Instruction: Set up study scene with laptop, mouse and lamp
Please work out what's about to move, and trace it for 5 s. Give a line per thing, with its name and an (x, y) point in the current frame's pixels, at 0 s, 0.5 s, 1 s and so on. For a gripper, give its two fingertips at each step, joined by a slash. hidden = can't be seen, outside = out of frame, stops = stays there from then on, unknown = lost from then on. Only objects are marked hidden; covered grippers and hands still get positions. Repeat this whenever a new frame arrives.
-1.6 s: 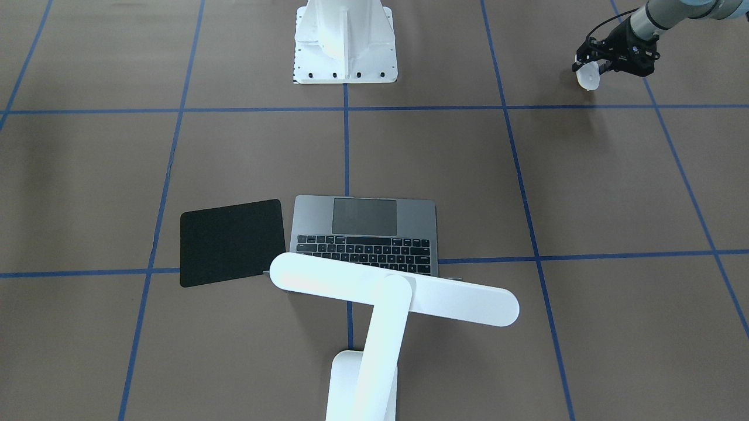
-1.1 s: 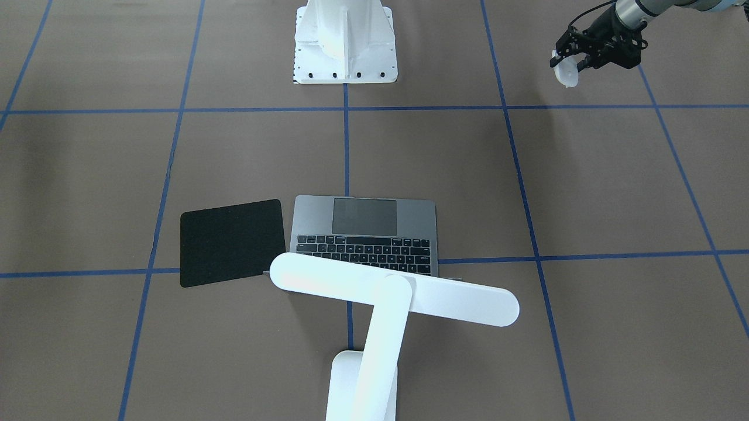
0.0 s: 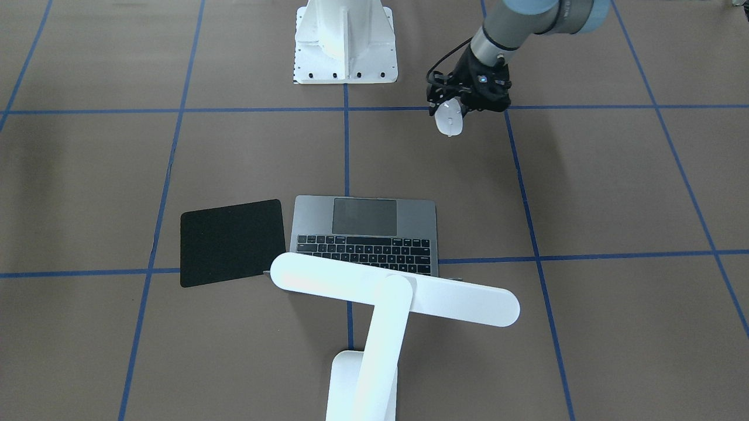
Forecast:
white computer mouse: (448, 117) (357, 157) (284, 191) (252, 212) (246, 218) (240, 224) (238, 228) stops
robot's left gripper: (457, 120)/(432, 115) (372, 159)/(343, 155) (296, 190)/(265, 188) (268, 212)/(236, 213) (261, 226)/(230, 228) (256, 225)/(226, 228) (253, 227)/(222, 229) (257, 229)/(222, 231) (250, 225)/(207, 226) (322, 213)/(275, 212) (482, 199)/(437, 189)

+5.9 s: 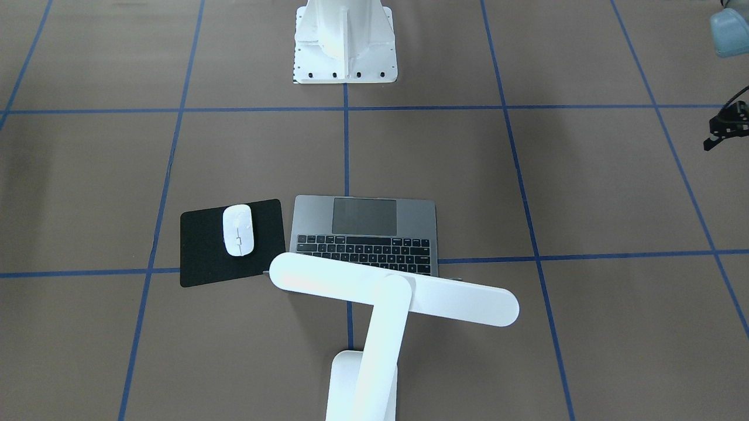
robot's left gripper: outside/(709, 148) outside/(746, 146) outside outside outside outside stops

